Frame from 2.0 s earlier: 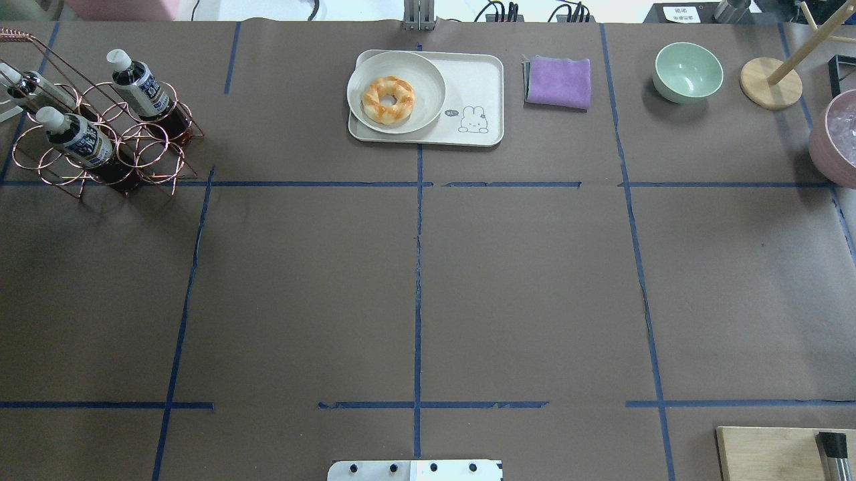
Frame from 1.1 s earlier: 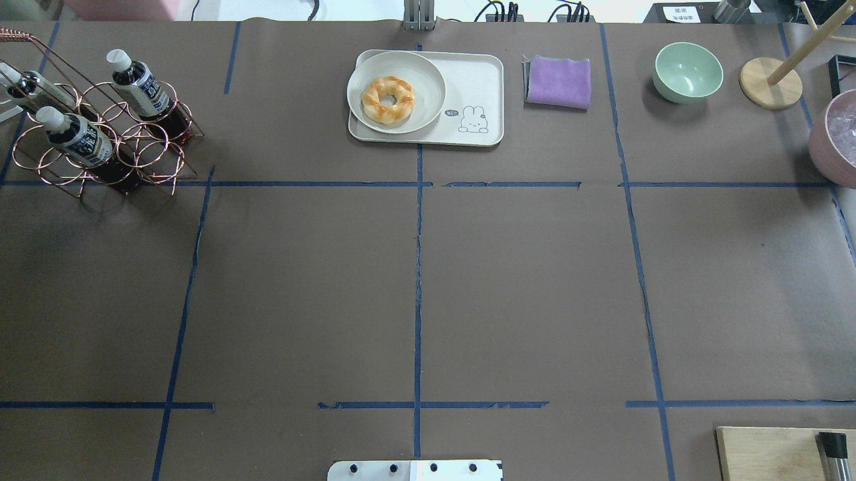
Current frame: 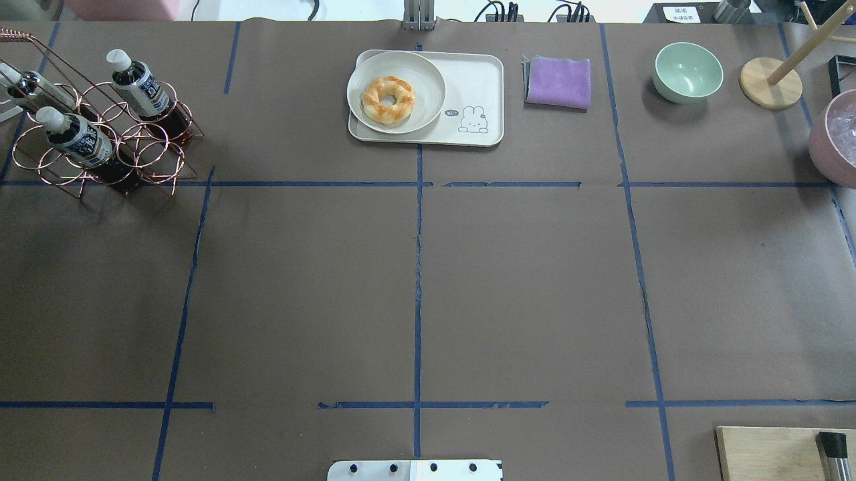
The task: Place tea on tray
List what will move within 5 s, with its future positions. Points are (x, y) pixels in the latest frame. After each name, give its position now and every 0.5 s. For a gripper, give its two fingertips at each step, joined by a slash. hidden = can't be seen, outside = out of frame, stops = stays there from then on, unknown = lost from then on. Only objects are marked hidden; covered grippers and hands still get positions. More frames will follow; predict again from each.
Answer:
dark tea bottle with white cap: (91, 150) (91, 150) (91, 150) (91, 150) (92, 150) (87, 145) (76, 135) (65, 126) (68, 120) (77, 116) (148, 131)
robot's left gripper: outside outside/(45, 107) (20, 118)/(71, 114) (35, 122)/(74, 120) (46, 122)/(69, 121) (46, 117)/(67, 117) (33, 104)/(55, 104) (7, 88)/(28, 87) outside/(3, 75) outside (97, 83)/(120, 83)

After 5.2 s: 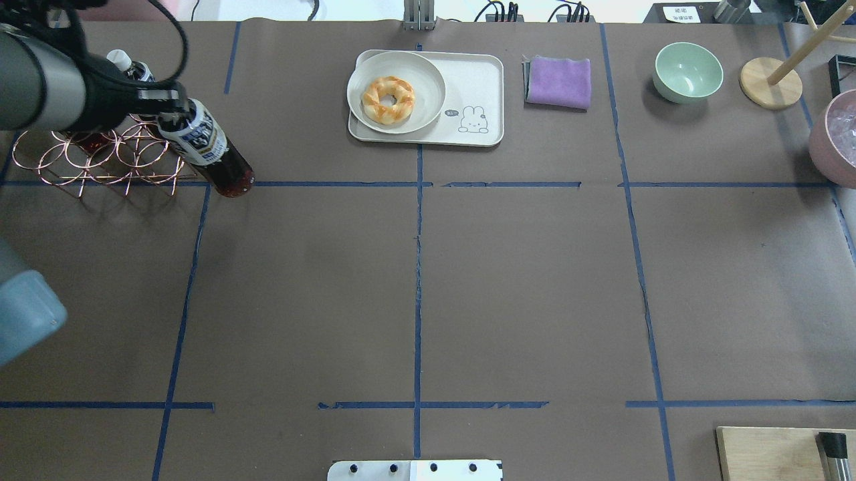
dark tea bottle with white cap: (205, 146) (323, 197) hidden hidden hidden hidden hidden (415, 227) stops
robot's left gripper: (160, 106)/(184, 105) (296, 167)/(319, 167) (385, 181)/(407, 180) (401, 198)/(423, 198) (393, 200)/(434, 199) (357, 198)/(421, 198) (232, 197)/(295, 199) (65, 172)/(131, 185) outside outside outside
robot's right gripper: outside outside outside outside outside outside outside outside outside outside (846, 173)/outside

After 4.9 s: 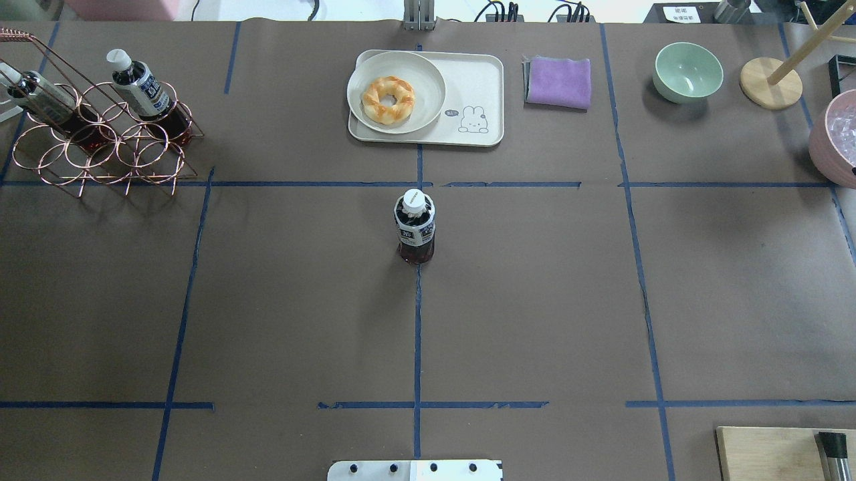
robot's right gripper: (855, 178)/outside (788, 150)/(836, 137) (718, 140)/(769, 132) (642, 129)/(695, 124) (566, 134)/(623, 131) (506, 133)/(566, 134) (456, 145)/(517, 146) (428, 161)/(491, 160) (403, 164)/(466, 161) (392, 179)/(454, 174) (383, 194)/(441, 187)

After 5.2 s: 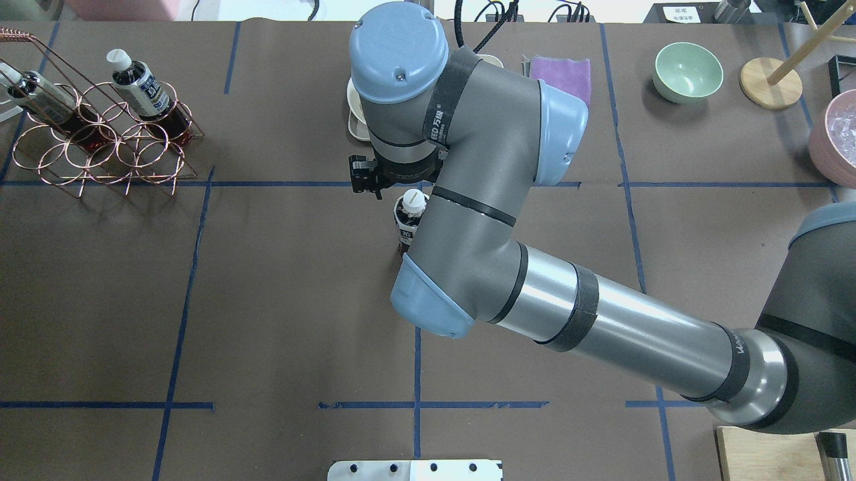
robot's right gripper: (381, 195)/(438, 188) (385, 197)/(439, 191) (387, 200)/(441, 193) (386, 200)/(439, 193) (393, 201)/(432, 196) (394, 202)/(434, 197) (394, 206)/(429, 201) stops

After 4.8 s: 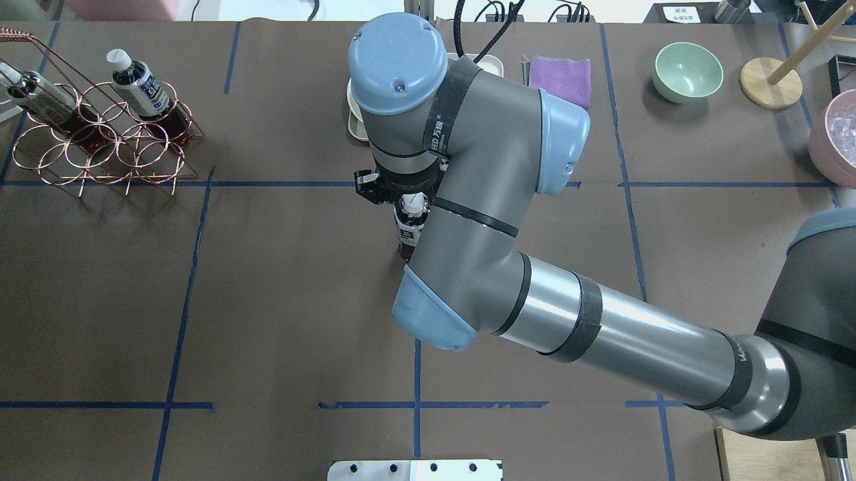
dark tea bottle with white cap: (415, 227) (414, 218) (413, 209) (415, 199) (418, 187) (431, 162) (445, 138) (460, 104) (479, 78) (485, 73) (479, 80)
robot's right gripper: (398, 206)/(426, 202) (400, 204)/(422, 201) (399, 186)/(421, 183) (400, 183)/(422, 180) (406, 163)/(428, 161) (411, 160)/(433, 158) (429, 129)/(451, 128) (451, 67)/(472, 67) (477, 31)/(497, 30) (483, 35)/(502, 35) (473, 44)/(491, 44)

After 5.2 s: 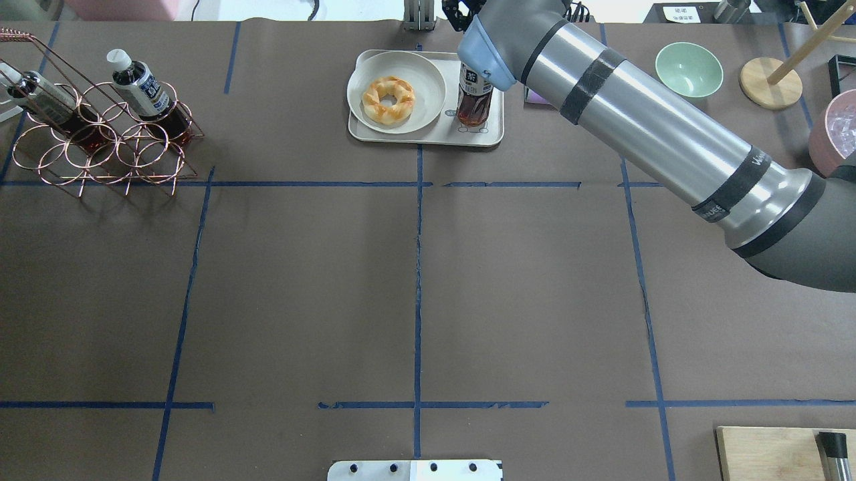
robot's right gripper: (471, 46)/(490, 46) (457, 42)/(501, 40) outside (545, 6)/(600, 0) (703, 62)/(752, 45) (832, 148)/outside outside outside stops

